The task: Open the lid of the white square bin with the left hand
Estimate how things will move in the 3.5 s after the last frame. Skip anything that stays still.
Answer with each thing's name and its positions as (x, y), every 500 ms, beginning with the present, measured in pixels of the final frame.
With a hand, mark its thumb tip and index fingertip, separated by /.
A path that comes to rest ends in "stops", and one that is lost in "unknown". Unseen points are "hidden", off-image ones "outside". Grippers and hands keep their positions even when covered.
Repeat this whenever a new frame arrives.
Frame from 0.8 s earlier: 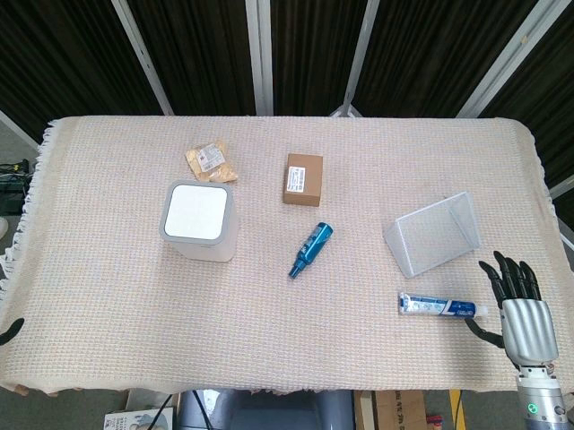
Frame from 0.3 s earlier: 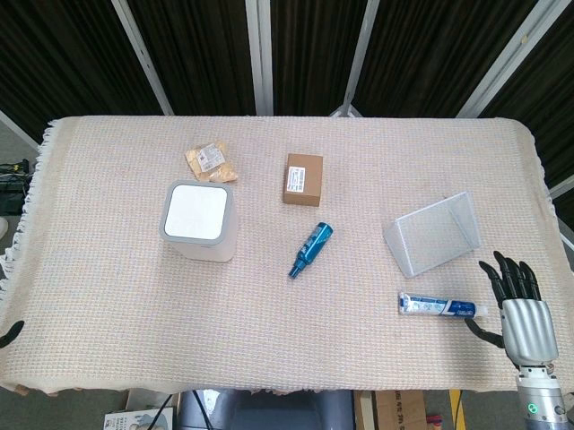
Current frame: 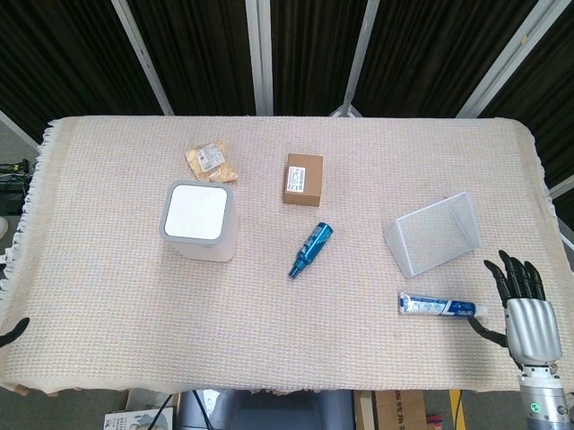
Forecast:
left robot hand: (28, 319)/(4, 265) (73, 276)/(75, 230) (129, 259)/(146, 224) (167, 254)/(186, 224) (171, 252)/(188, 222) (156, 260)/(168, 225) (94, 305)/(94, 249) (67, 331)/(56, 272)

